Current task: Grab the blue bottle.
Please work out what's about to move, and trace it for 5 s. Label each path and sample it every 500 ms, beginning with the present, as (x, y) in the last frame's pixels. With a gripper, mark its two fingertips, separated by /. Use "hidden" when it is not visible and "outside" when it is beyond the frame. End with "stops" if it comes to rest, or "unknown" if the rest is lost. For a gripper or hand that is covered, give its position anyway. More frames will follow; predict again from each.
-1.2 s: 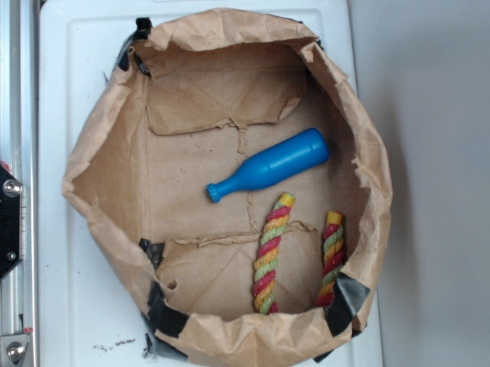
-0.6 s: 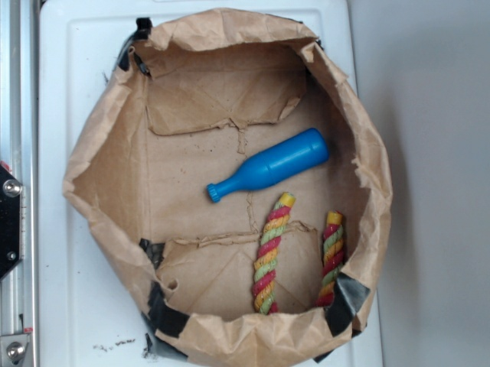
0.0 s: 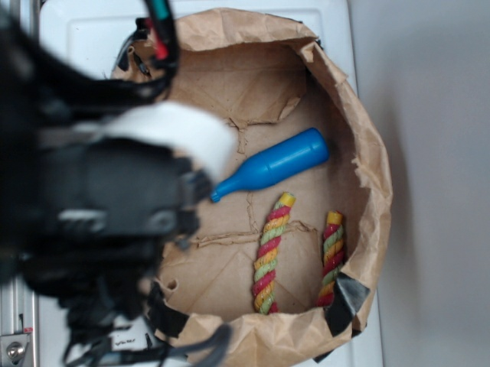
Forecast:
black robot gripper: (149, 134)/(149, 260) (188, 95)/(188, 209) (190, 90)/(190, 205) (216, 109)/(216, 208) (251, 138)/(249, 220) (278, 148)/(273, 226) (306, 153)/(300, 226) (267, 158)/(259, 235) (233, 143)/(230, 229) (234, 126)/(229, 209) (267, 130)/(259, 204)

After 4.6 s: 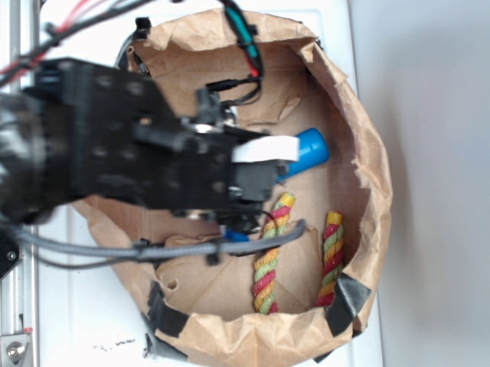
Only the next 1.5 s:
black robot gripper: (237, 126)/(230, 206) (274, 131)/(267, 203) (295, 143)/(285, 205) (292, 152)/(283, 201)

